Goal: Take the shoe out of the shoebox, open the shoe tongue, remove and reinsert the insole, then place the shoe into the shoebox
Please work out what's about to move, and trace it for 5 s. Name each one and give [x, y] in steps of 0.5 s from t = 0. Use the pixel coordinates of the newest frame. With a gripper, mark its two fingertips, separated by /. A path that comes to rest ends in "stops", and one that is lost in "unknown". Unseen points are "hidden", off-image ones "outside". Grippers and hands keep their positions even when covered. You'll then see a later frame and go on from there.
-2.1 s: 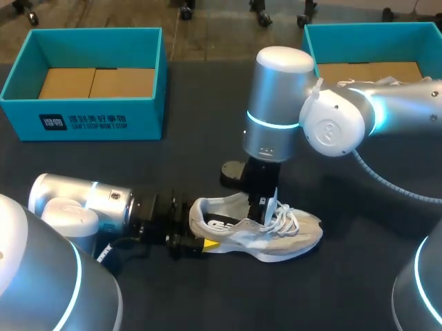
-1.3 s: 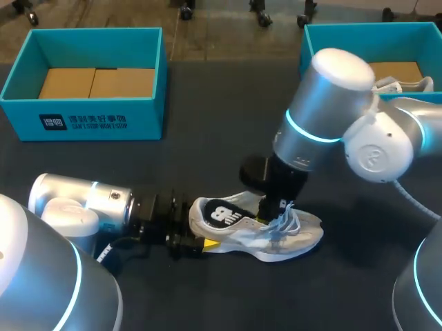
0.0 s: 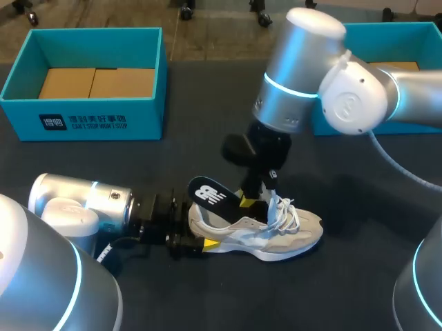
robot's right gripper: [244, 207]/[244, 206] [235, 211]/[234, 209] [233, 205]/[229, 197] [235, 197]/[229, 189] [235, 198]/[223, 180] [230, 187]/[222, 180] [229, 193]/[222, 189] [226, 192]/[221, 190] [219, 195]/[219, 195] [221, 192]/[216, 189] [219, 201]/[215, 198]

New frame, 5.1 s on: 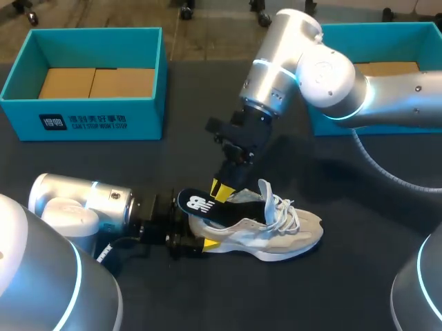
robot's right gripper: [219, 202]/[215, 199] [213, 208]/[213, 208] [216, 204]/[213, 200] [226, 197]/[220, 192] [224, 199]/[218, 194] [226, 198]/[219, 194] [225, 200]/[218, 197] [222, 204]/[216, 201] [220, 207]/[214, 205] [219, 212]/[212, 211] [213, 215]/[213, 215]

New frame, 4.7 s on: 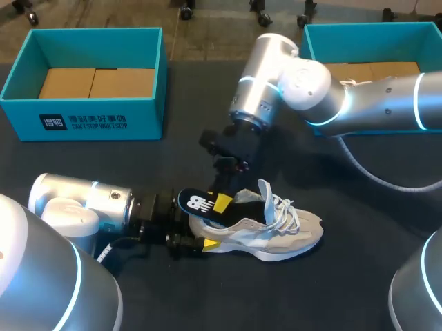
black insole with white logo: [236, 214] [233, 214] [227, 202] [224, 191] [209, 146] [213, 130] [223, 121] [229, 113] [235, 105] [249, 116] [262, 129]
robot's right gripper: [217, 213]/[212, 211] [210, 213]/[209, 213] [205, 196]/[204, 196] [199, 188]/[198, 188] [188, 137]/[187, 136] [198, 136]/[197, 135] [204, 108]/[203, 107] [208, 95]/[208, 94] [216, 90]/[216, 89] [232, 98]/[232, 98] [248, 103]/[248, 103]

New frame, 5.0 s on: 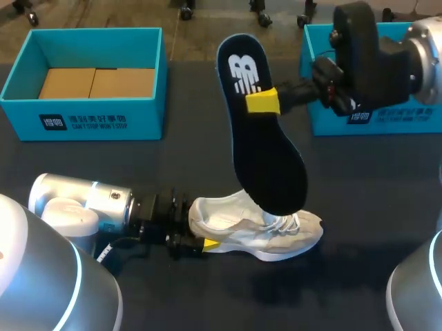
beige and white sneaker: [255, 228] [255, 228] [255, 228] [251, 228] [247, 227] stops
black insole with white logo: [262, 129] [279, 126] [283, 126] stops
robot's left gripper: [222, 215]/[219, 242] [222, 215]/[219, 242] [221, 214]/[218, 244] [212, 210]/[208, 240] [205, 209]/[198, 240] [198, 204]/[190, 234] [192, 199]/[183, 231] [188, 198]/[177, 229] [191, 192]/[180, 223] [192, 191]/[182, 224] [196, 193]/[187, 225]
robot's right gripper: [248, 103]/[248, 103] [265, 98]/[265, 97] [268, 100]/[268, 99] stops

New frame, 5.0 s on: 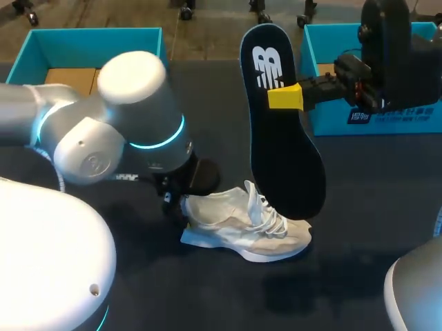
beige and white sneaker: [244, 226] [244, 226] [244, 226] [244, 226] [244, 225] [244, 220] [239, 212] [227, 208] [215, 212] [205, 225] [218, 230]
robot's left gripper: [196, 193]/[187, 225] [202, 179]/[191, 211] [221, 173]/[210, 206] [241, 180]/[231, 210] [241, 193]/[237, 203] [240, 196]/[239, 198] [235, 182]/[233, 183] [231, 181]/[229, 183] [219, 183]/[217, 184] [217, 204]/[214, 204] [230, 212]/[228, 212]

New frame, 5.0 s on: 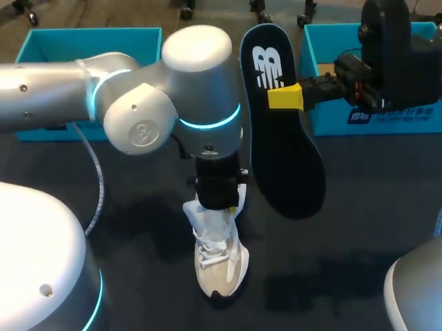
beige and white sneaker: [218, 230] [225, 233] [228, 230] stops
black insole with white logo: [283, 126] [283, 126] [283, 126] [283, 126] [283, 126] [283, 126] [283, 126] [290, 127] [301, 120] [305, 114] [304, 113]
robot's left gripper: [230, 212]/[228, 212] [243, 218]/[241, 218] [250, 214]/[248, 214] [264, 196]/[236, 200] [266, 154]/[230, 172] [262, 133]/[235, 162] [253, 99]/[237, 133] [241, 94]/[240, 127] [237, 93]/[238, 124] stops
robot's right gripper: [268, 100]/[268, 100] [268, 100]/[268, 100] [268, 100]/[268, 100] [268, 100]/[268, 100] [268, 100]/[268, 100] [268, 100]/[268, 100] [268, 100]/[268, 100] [268, 100]/[268, 100] [293, 85]/[292, 85] [280, 80]/[280, 80] [285, 73]/[285, 74]

